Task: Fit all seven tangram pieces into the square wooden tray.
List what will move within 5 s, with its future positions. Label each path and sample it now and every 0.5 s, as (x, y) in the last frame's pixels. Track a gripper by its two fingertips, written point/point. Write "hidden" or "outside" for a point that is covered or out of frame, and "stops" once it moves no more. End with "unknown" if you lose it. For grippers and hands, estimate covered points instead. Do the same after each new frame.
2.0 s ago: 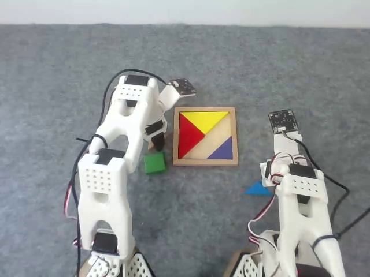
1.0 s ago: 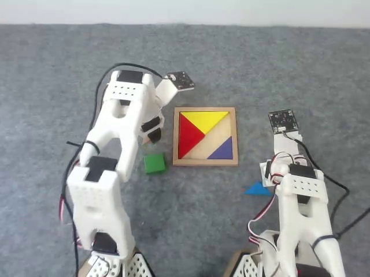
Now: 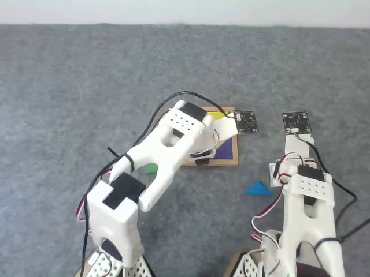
left gripper: (199, 151)/(202, 164) (197, 145)/(202, 161) (170, 148)/(177, 158) (143, 150)/(152, 155) (144, 148)/(153, 152) (182, 146)/(190, 152) (200, 147)/(207, 153) (199, 144)/(206, 151) (187, 145)/(194, 151) (130, 154)/(143, 156) (138, 158)/(162, 159)

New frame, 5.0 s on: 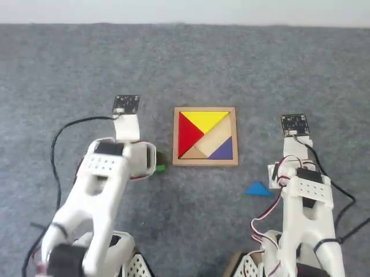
left gripper: (138, 158)/(162, 159) (140, 158)/(164, 158) (140, 158)/(164, 158) (140, 158)/(164, 158) (140, 158)/(163, 158) (142, 160)/(164, 163) (141, 157)/(161, 159) (141, 156)/(162, 159) (141, 158)/(166, 161) stops

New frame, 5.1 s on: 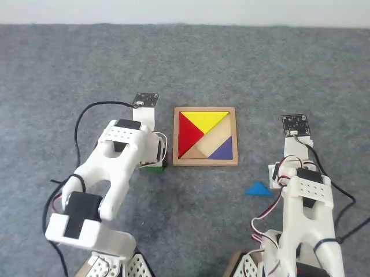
green square: (154, 162) (153, 159) hidden hidden hidden hidden hidden hidden hidden (210, 143) (209, 143)
left gripper: (145, 159)/(165, 162) (143, 154)/(162, 157) (153, 162)/(171, 166) (157, 164)/(175, 169) (166, 156)/(184, 162) (179, 142)/(197, 149) (202, 136)/(219, 146) (203, 134)/(219, 144) (198, 130)/(220, 142) (192, 125)/(211, 134) (209, 132)/(218, 138)

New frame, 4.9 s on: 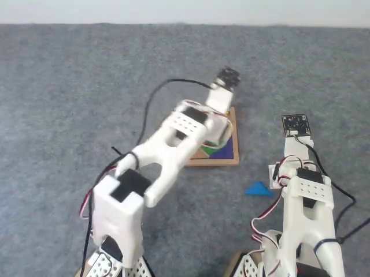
left gripper: (208, 131)/(218, 137) (210, 134)/(219, 140) (211, 129)/(220, 136) (117, 155)/(127, 158) (109, 172)/(119, 176) (107, 180)/(116, 185) stops
right gripper: (284, 174)/(294, 174) (284, 174)/(294, 174) (284, 174)/(294, 174) (279, 177)/(287, 174) (263, 185)/(268, 172) (258, 192)/(261, 174) (259, 193)/(260, 178) (259, 193)/(259, 181) (256, 194)/(256, 182) stops

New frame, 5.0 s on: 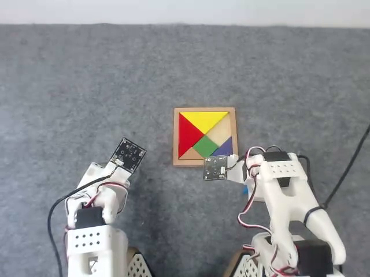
small blue triangle: (253, 189) (255, 173) hidden hidden (217, 139) hidden hidden (216, 132) (215, 132) (213, 130) (212, 129)
right gripper: (256, 194)/(256, 182) (259, 178)/(258, 166) (239, 153)/(237, 141) (227, 141)/(224, 129) (222, 143)/(219, 131) (221, 143)/(216, 132) (220, 140)/(218, 129) (219, 137)/(222, 125) (219, 137)/(221, 125) (218, 134)/(220, 123) (217, 132)/(219, 120)

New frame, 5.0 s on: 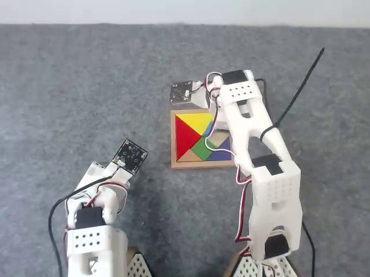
small blue triangle: (212, 129) (208, 124) (214, 134) (214, 134) (213, 135) (213, 136) (215, 137) (217, 139) (217, 138) (216, 137) (213, 136)
right gripper: (217, 132)/(219, 120) (216, 126)/(217, 114) (216, 127)/(217, 113) (213, 131)/(217, 119) (207, 132)/(213, 122) (205, 134)/(212, 125) (207, 135)/(213, 126) (212, 135)/(216, 125) (221, 137)/(224, 128) (221, 139)/(224, 130) (220, 133)/(224, 125)

